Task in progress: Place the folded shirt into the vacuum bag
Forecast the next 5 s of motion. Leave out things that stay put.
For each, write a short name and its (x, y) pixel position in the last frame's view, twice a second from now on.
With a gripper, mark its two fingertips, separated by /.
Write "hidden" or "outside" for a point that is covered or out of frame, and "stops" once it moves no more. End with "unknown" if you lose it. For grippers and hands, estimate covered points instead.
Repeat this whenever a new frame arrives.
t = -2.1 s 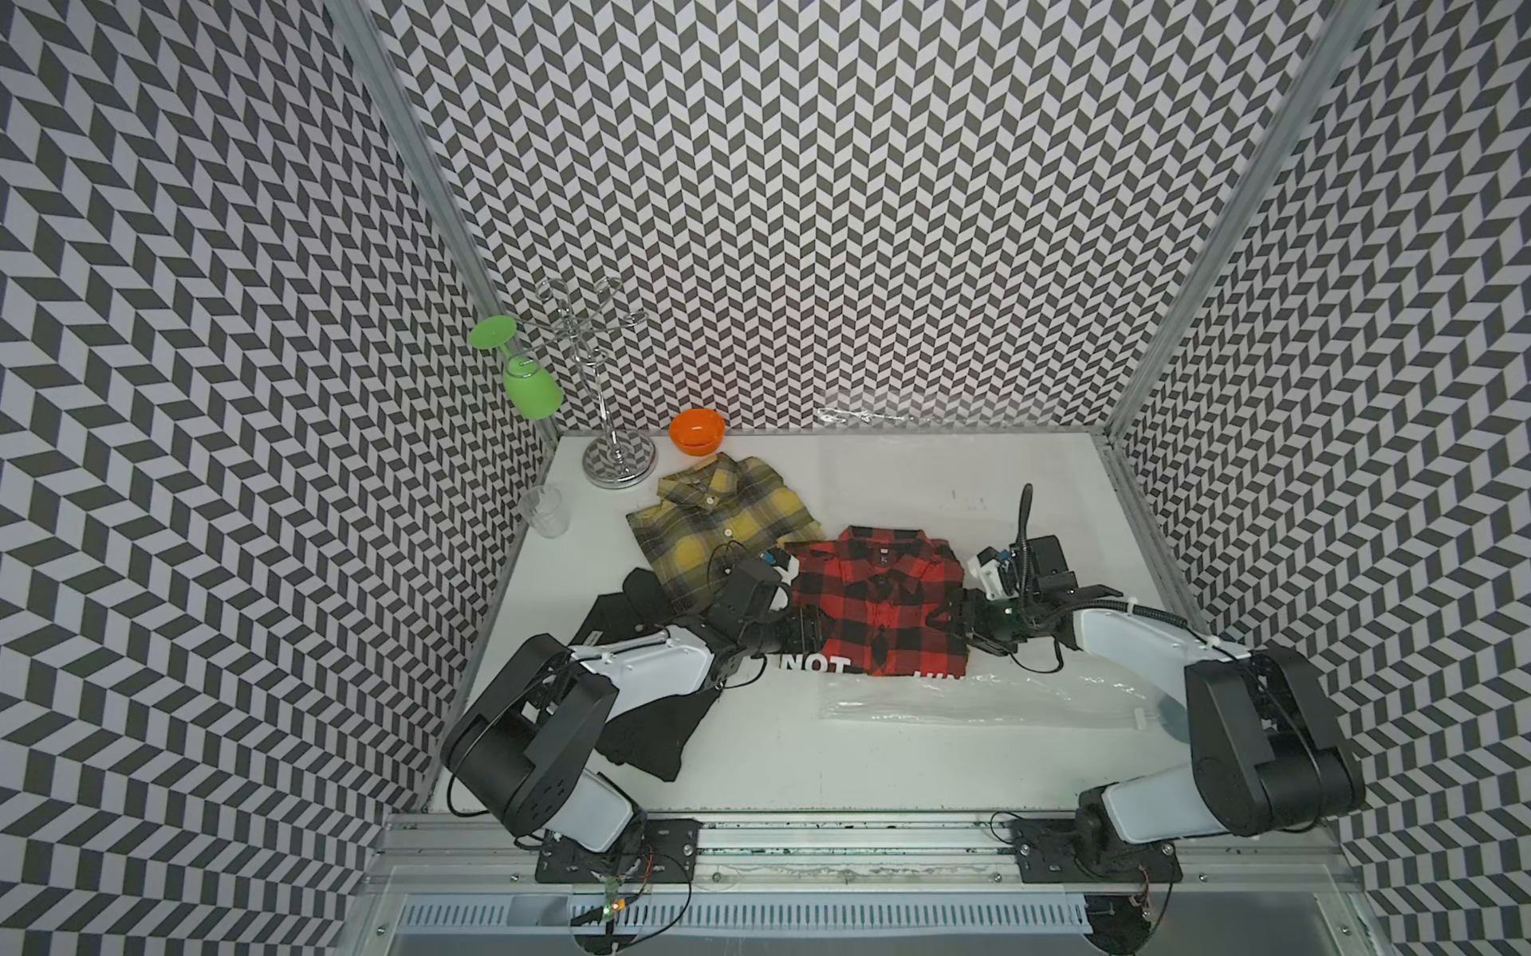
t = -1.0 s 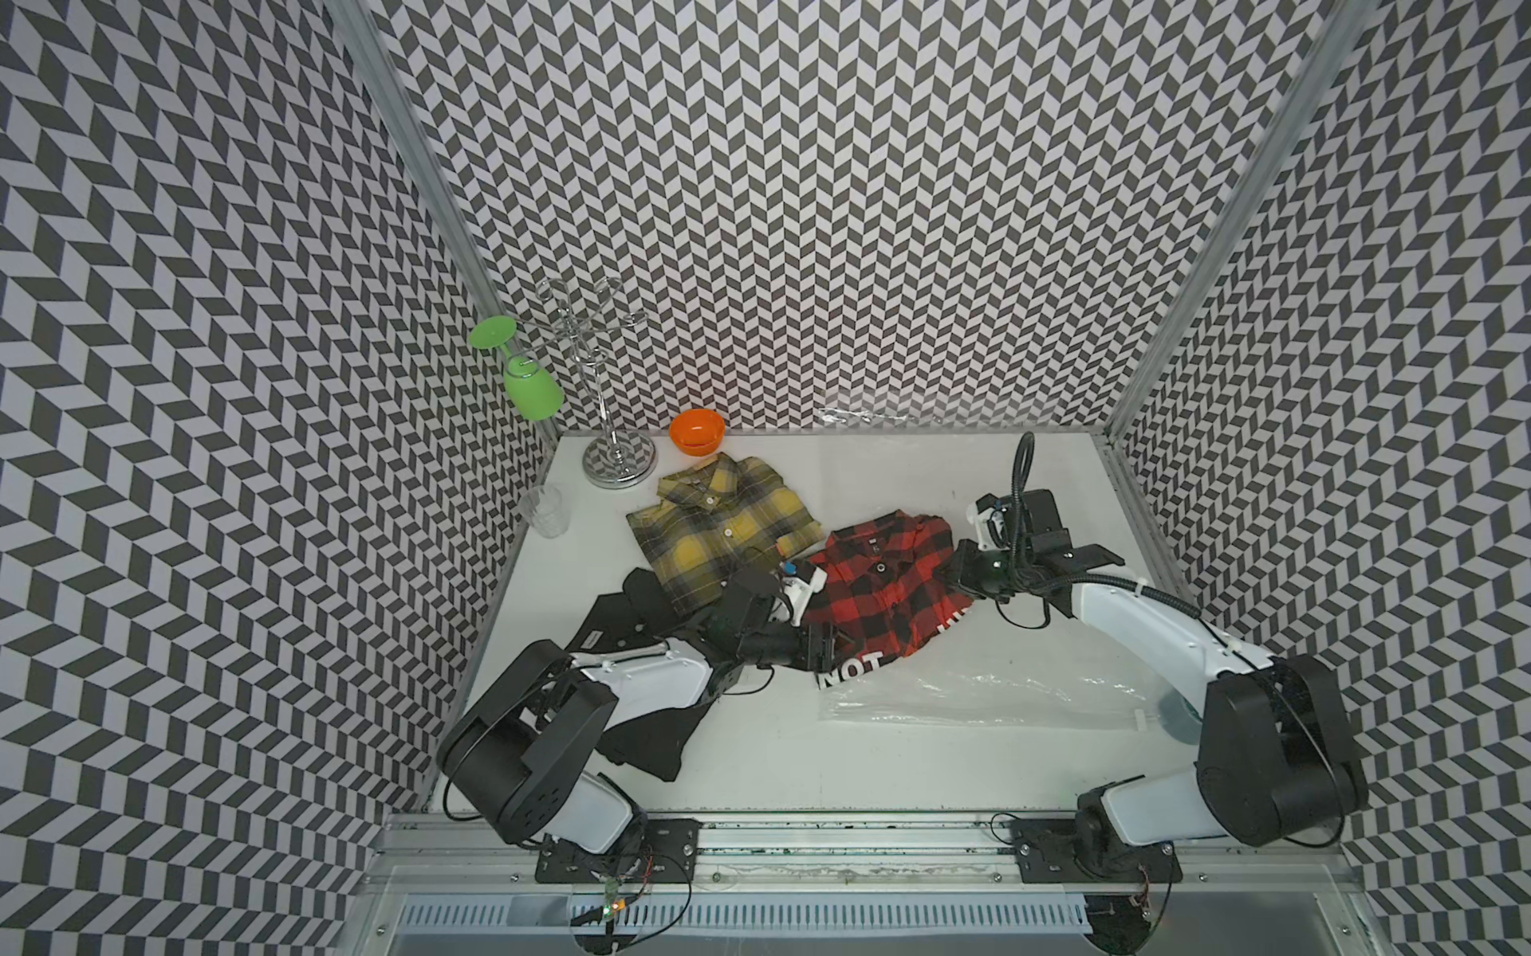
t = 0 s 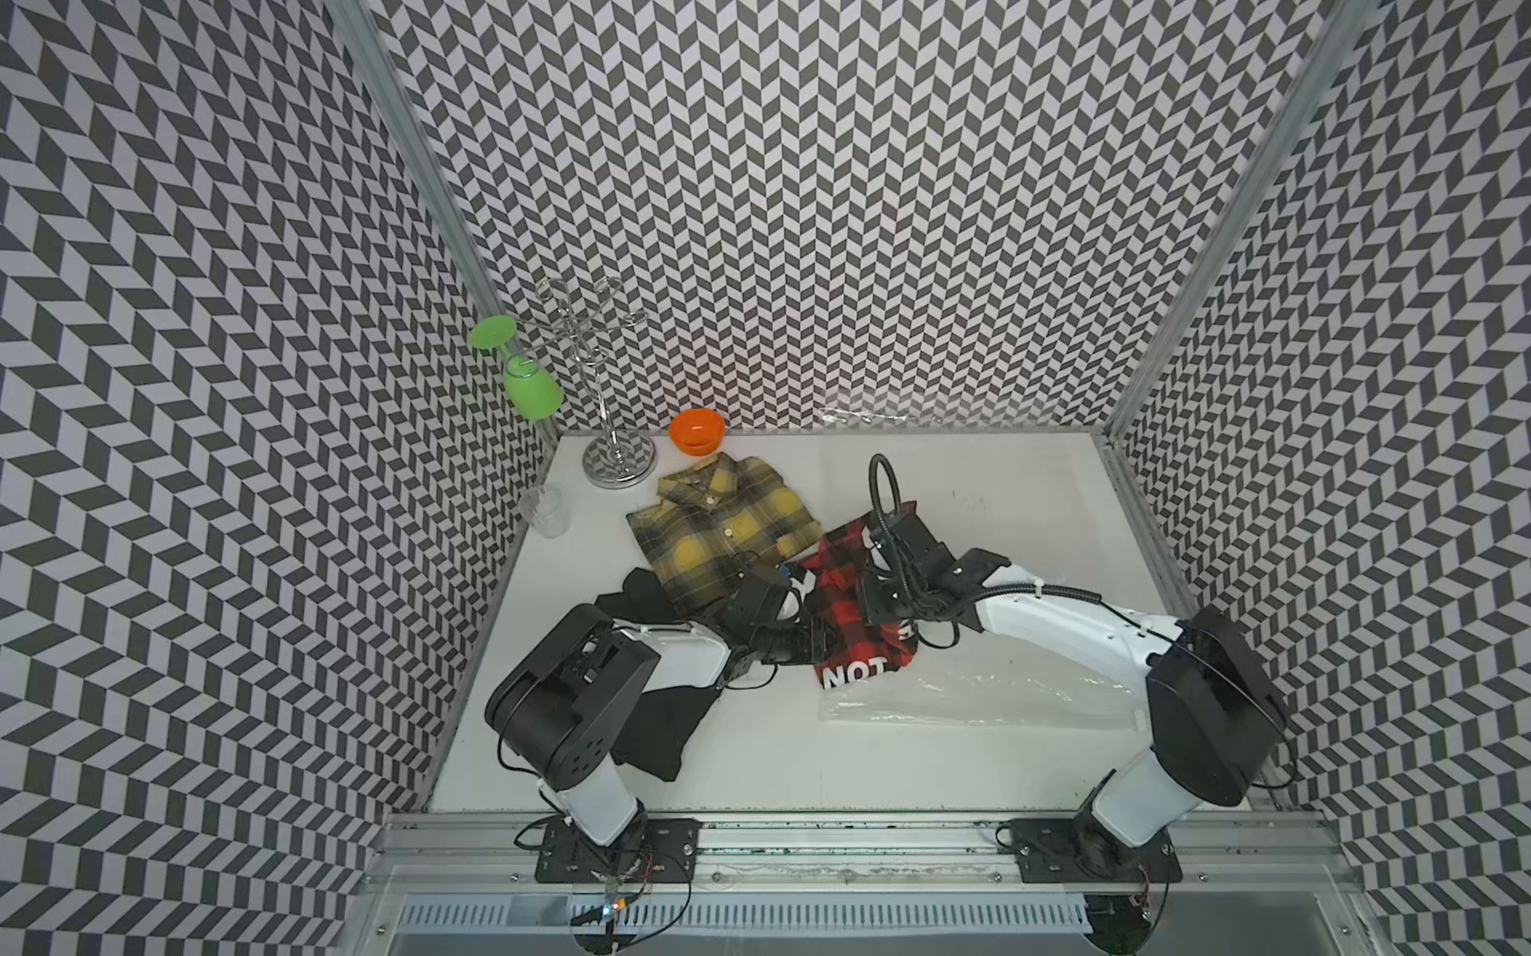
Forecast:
red plaid folded shirt: (861, 600) (853, 601) (850, 595) (846, 589) (876, 549) (941, 529) (990, 527) (994, 528) (995, 528) (996, 524) (977, 515)
robot's left gripper: (825, 645)/(844, 644) (773, 606)/(793, 601) (743, 574)/(764, 568) (751, 581)/(773, 576) (778, 563)/(804, 570) (918, 670)/(945, 720) (901, 670)/(919, 717) (902, 651)/(917, 684) (900, 647)/(915, 676) (903, 672)/(904, 673) (893, 587)/(893, 587)
robot's right gripper: (862, 600)/(866, 600) (831, 636)/(876, 625) (821, 660)/(871, 635) (838, 638)/(851, 634) (864, 567)/(869, 566) (978, 527)/(983, 530) (982, 537)/(986, 540) (987, 538)/(991, 541) (990, 536)/(994, 539) (990, 536)/(994, 539) (993, 499)/(998, 501)

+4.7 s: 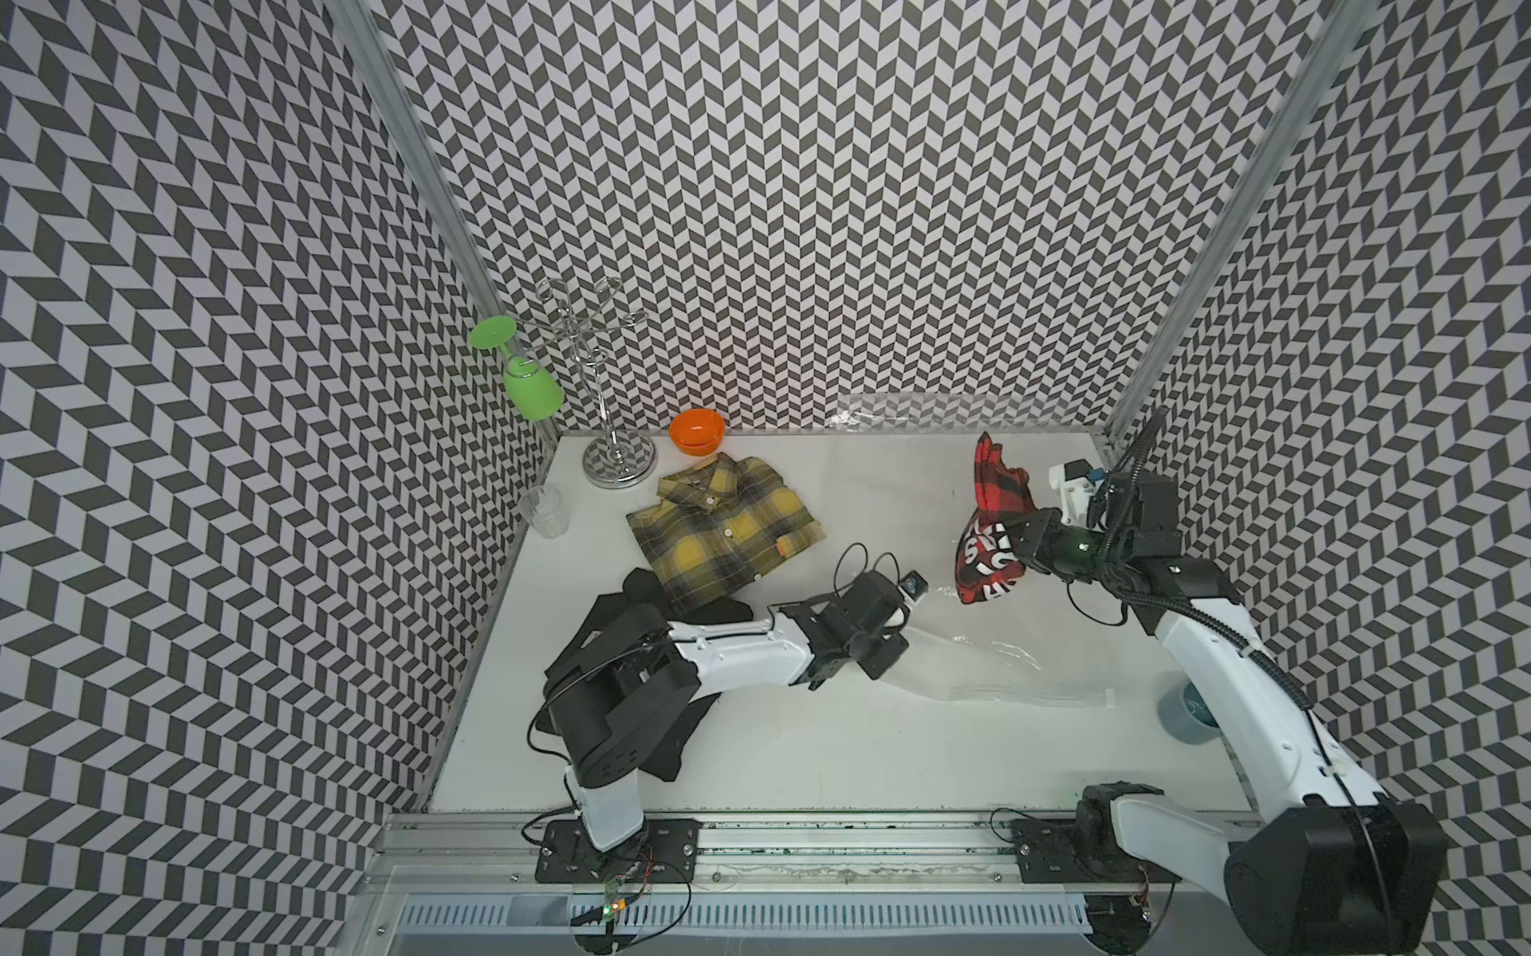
red plaid folded shirt: (998, 521) (964, 511) (933, 583) (948, 588) (895, 653) (962, 622) (932, 633) (918, 641) (918, 643) (929, 643) (943, 648)
clear plastic vacuum bag: (969, 559) (966, 540) (960, 525) (954, 521) (950, 517) (950, 521) (950, 523) (950, 527) (949, 529) stops
robot's left gripper: (891, 633)/(891, 634) (892, 573)/(892, 573) (909, 547)/(910, 547) (913, 531)/(914, 531) (909, 517)/(910, 517) (900, 540)/(901, 540) (927, 535)/(927, 535) (906, 557)/(907, 558) (905, 565)/(906, 565) (904, 583)/(904, 583) (918, 590)/(919, 590)
robot's right gripper: (992, 529)/(996, 532) (959, 525)/(964, 526) (924, 637)/(930, 637) (944, 597)/(951, 596) (903, 681)/(909, 678) (977, 636)/(984, 635) (936, 639)/(943, 636) (898, 655)/(956, 639) (920, 671)/(943, 677) (949, 669)/(969, 685) (948, 701)/(978, 737)

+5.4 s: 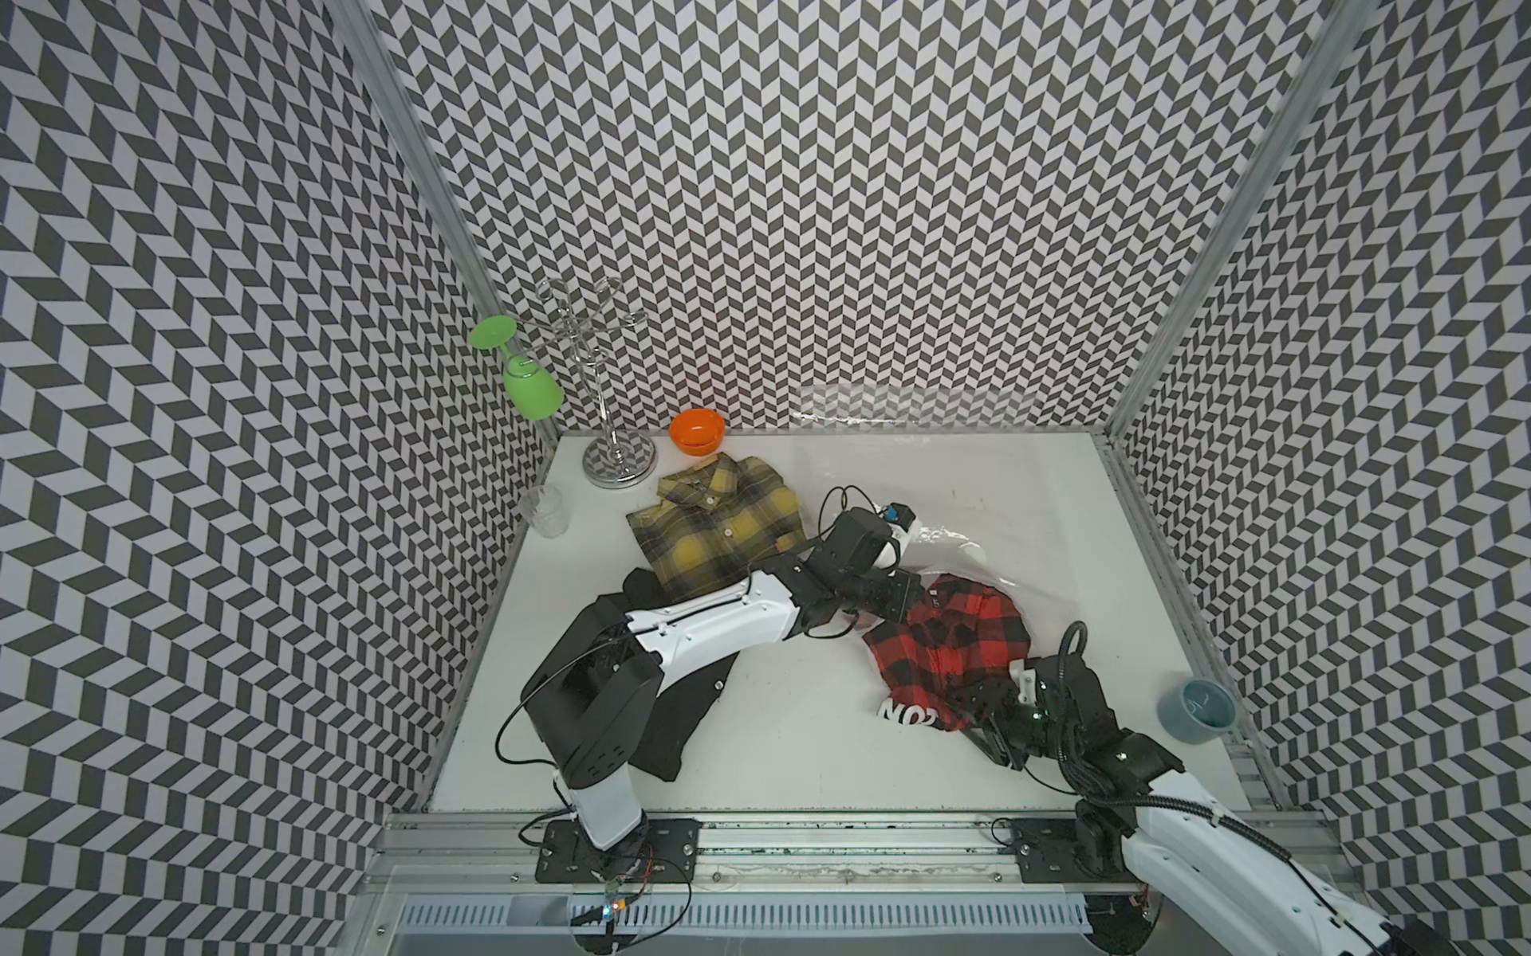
red plaid folded shirt: (945, 650) (962, 638) (966, 641) (967, 639) (959, 626) (954, 619) (949, 609) (942, 601) (944, 604) (933, 612) (919, 616)
clear plastic vacuum bag: (940, 538) (938, 540) (939, 540) (938, 541) (926, 543) (915, 547) (903, 550) (890, 550) (885, 550) (871, 557) (868, 563)
robot's left gripper: (924, 594)/(924, 594) (930, 609)/(930, 609) (935, 613)/(936, 613) (944, 607)/(944, 608) (922, 633)/(922, 634) (943, 611)/(943, 612) (944, 660)/(945, 660) (940, 638)/(940, 638) (942, 638)/(943, 639) (914, 642)/(932, 653) (945, 588)/(979, 616)
robot's right gripper: (945, 700)/(959, 726) (976, 647)/(978, 654) (976, 641)/(987, 670) (961, 673)/(972, 705) (958, 624)/(961, 635) (935, 656)/(943, 675) (948, 609)/(952, 618) (942, 642)/(948, 655) (981, 619)/(993, 655) (964, 624)/(969, 636) (966, 617)/(971, 627)

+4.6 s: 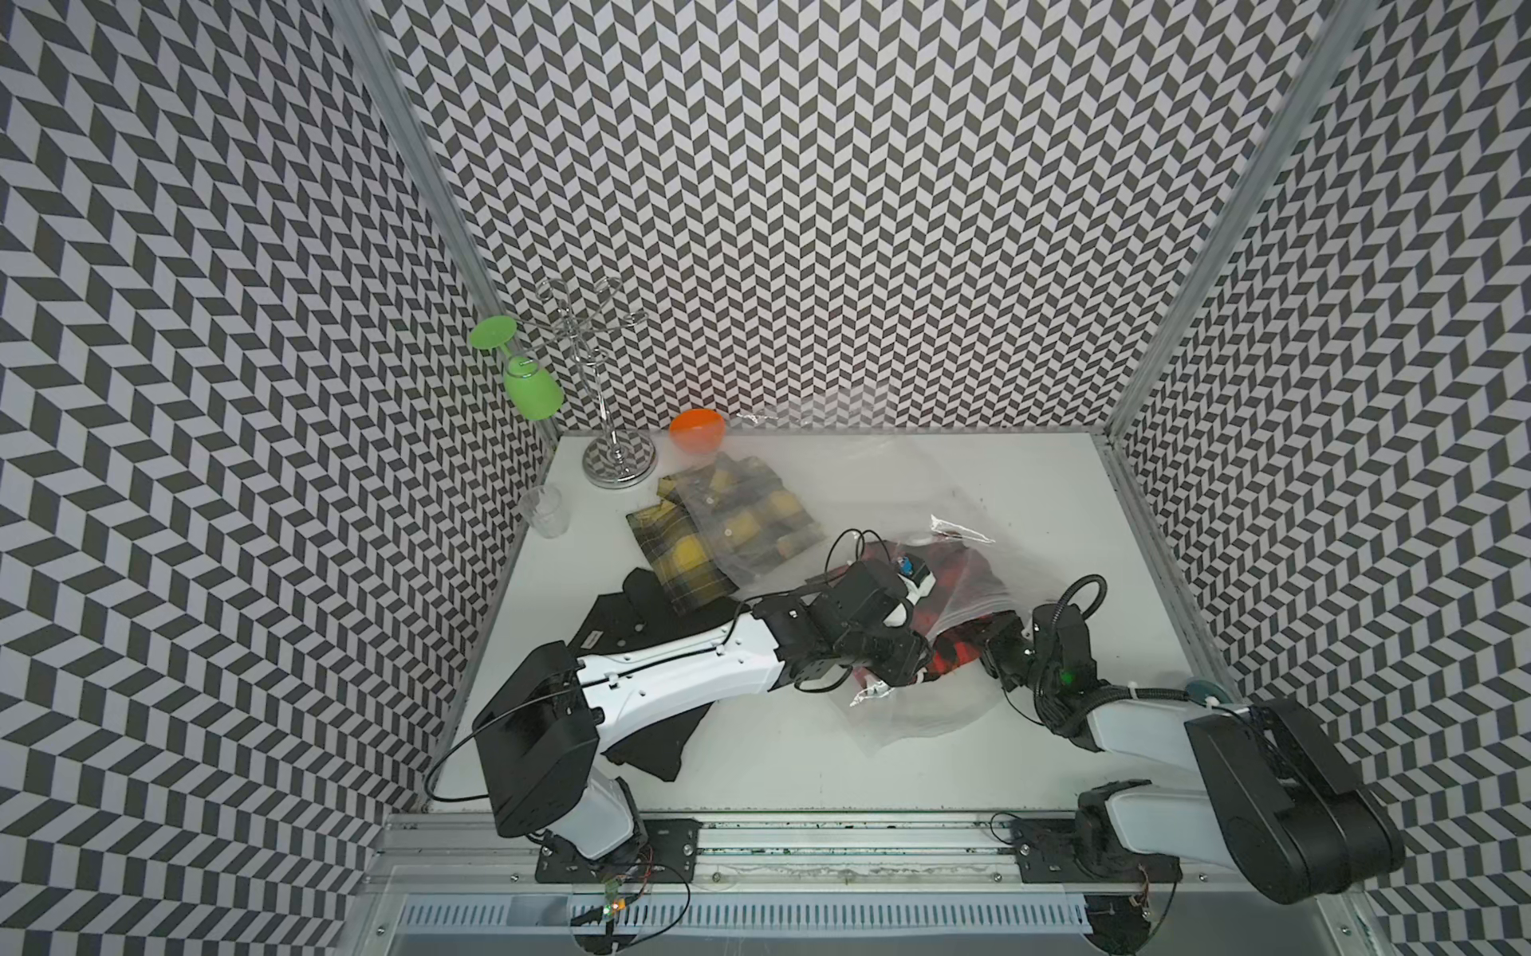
red plaid folded shirt: (931, 614) (916, 617) (908, 610) (902, 601) (899, 590) (890, 593) (883, 605) (880, 607) (868, 585) (864, 583) (869, 597)
robot's left gripper: (904, 638)/(930, 655) (951, 586)/(980, 611) (989, 586)/(990, 586) (1023, 576)/(1023, 576) (975, 535)/(975, 536) (994, 519)/(994, 520) (978, 568)/(979, 568) (979, 561)/(979, 561) (1007, 576)/(1007, 576) (1001, 571)/(1001, 572) (993, 563)/(994, 563)
robot's right gripper: (966, 622)/(971, 634) (966, 617)/(971, 627) (965, 607)/(968, 615) (947, 547)/(949, 553) (953, 573)/(956, 576) (941, 589)/(943, 592) (925, 570)/(940, 593) (915, 631)/(931, 655) (909, 617)/(913, 625) (889, 611)/(891, 614) (886, 626)/(887, 627)

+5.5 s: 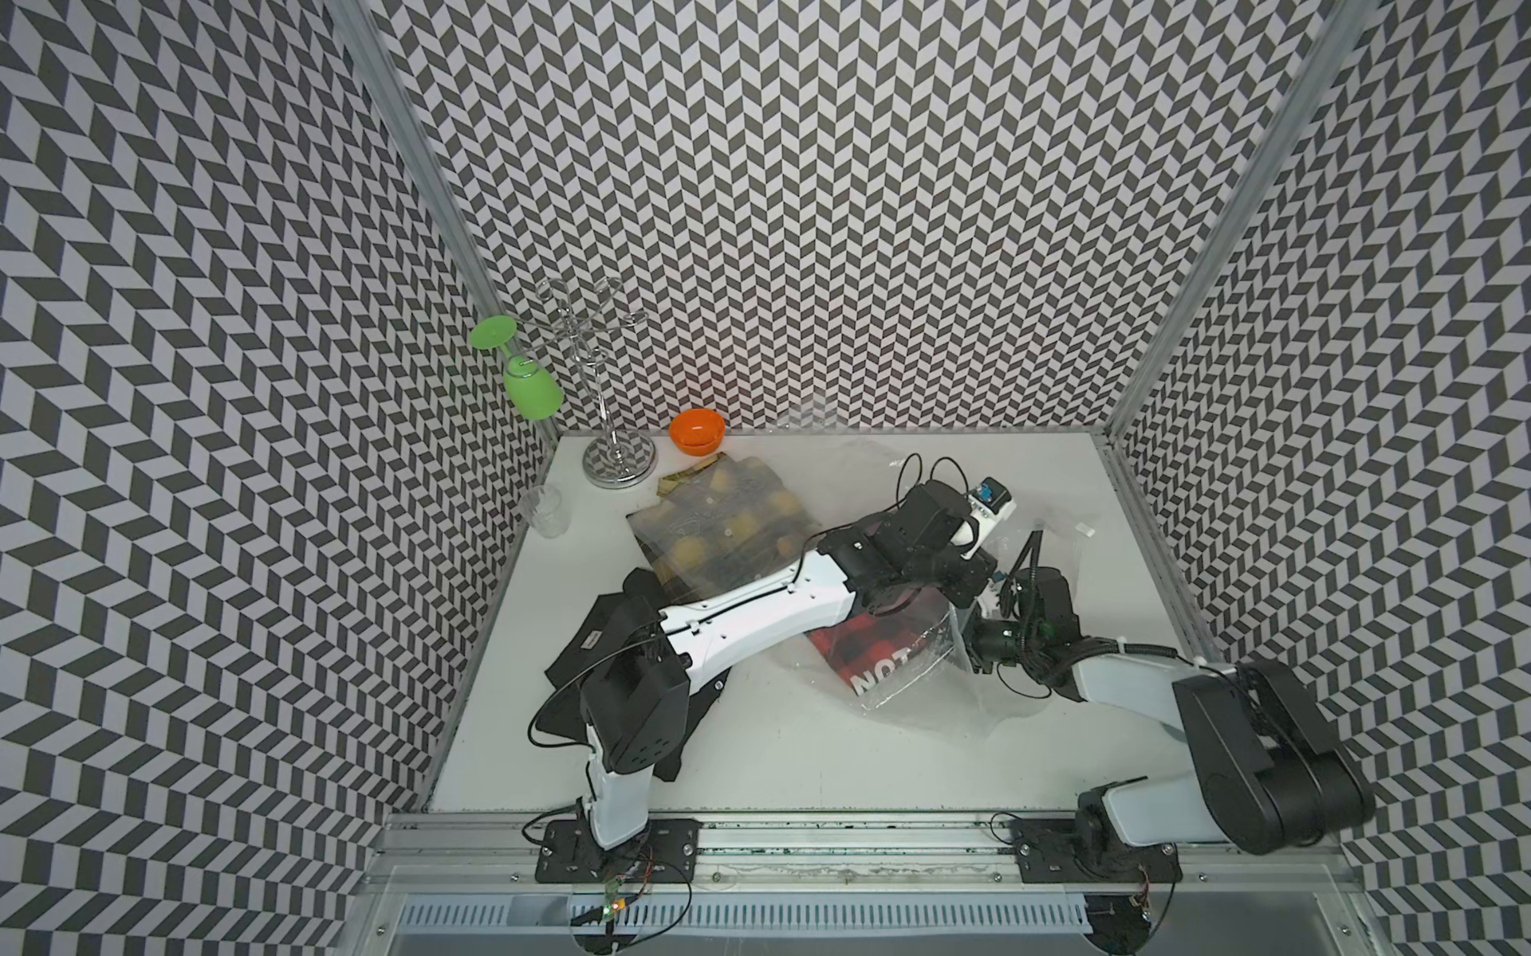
red plaid folded shirt: (878, 612) (878, 617) (880, 617) (890, 614) (895, 612) (898, 612) (913, 599) (915, 590) (916, 586) (914, 586) (932, 565)
clear plastic vacuum bag: (864, 581) (866, 576) (866, 576) (872, 583) (892, 607) (894, 607) (910, 601) (933, 600) (948, 600) (950, 600) (962, 579)
robot's left gripper: (992, 562)/(995, 565) (970, 561)/(971, 562) (961, 557)/(961, 558) (957, 569)/(960, 572) (916, 637)/(956, 671) (824, 641)/(864, 647) (828, 609)/(868, 611) (857, 553)/(895, 555) (839, 544)/(878, 547) (705, 519)/(749, 515) (663, 534)/(710, 528)
robot's right gripper: (910, 626)/(923, 642) (949, 612)/(967, 632) (971, 587)/(997, 614) (1011, 514)/(1043, 539) (931, 483)/(964, 495) (904, 555)/(934, 565) (917, 579)/(943, 593) (920, 587)/(943, 605) (914, 537)/(941, 551) (870, 606)/(900, 616) (881, 563)/(911, 573)

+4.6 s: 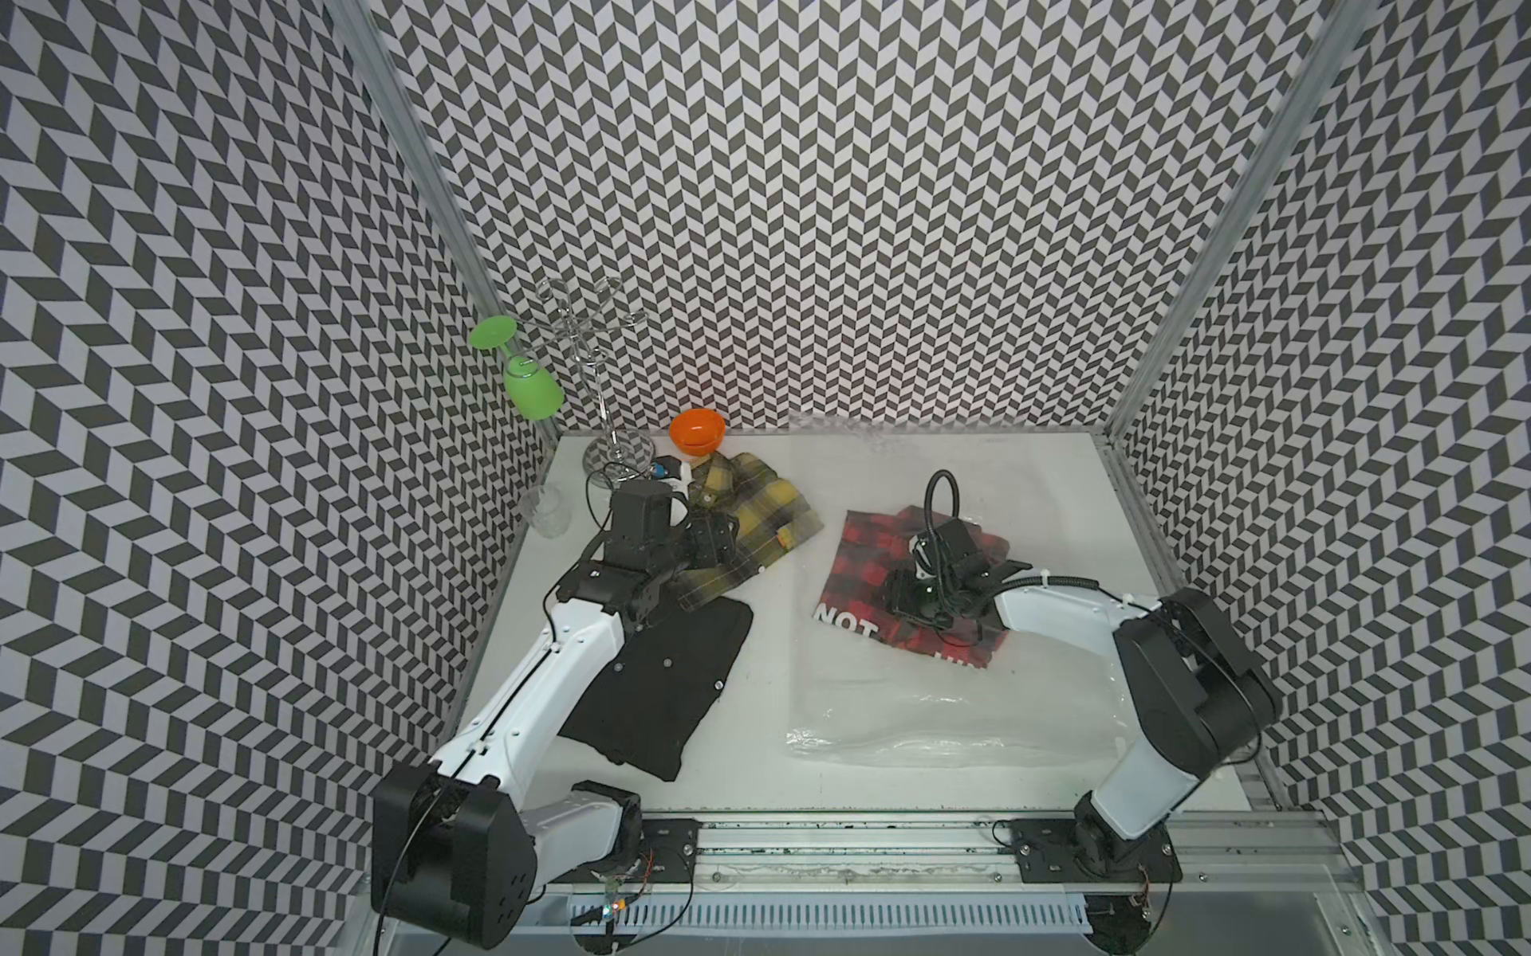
red plaid folded shirt: (914, 586) (935, 562) stops
black folded shirt: (648, 672) (648, 672) (648, 672) (648, 672) (647, 675) (652, 692) (792, 675) (843, 668) (842, 669) (842, 669) (804, 662)
robot's left gripper: (693, 527)/(738, 523) (662, 531)/(708, 525) (623, 513)/(673, 501) (615, 514)/(666, 500) (627, 515)/(676, 502) (633, 498)/(680, 485) (649, 512)/(691, 500) (744, 555)/(787, 551) (773, 662)/(815, 662) (764, 655)/(806, 653) (723, 592)/(766, 585)
robot's right gripper: (875, 598)/(904, 609) (861, 565)/(894, 573) (744, 622)/(776, 631) (710, 638)/(736, 654) (717, 649)/(723, 654) (704, 643)/(705, 644) (834, 615)/(835, 615) (930, 636)/(931, 638) (928, 611)/(962, 634) (890, 694)/(919, 708) (838, 691)/(839, 693)

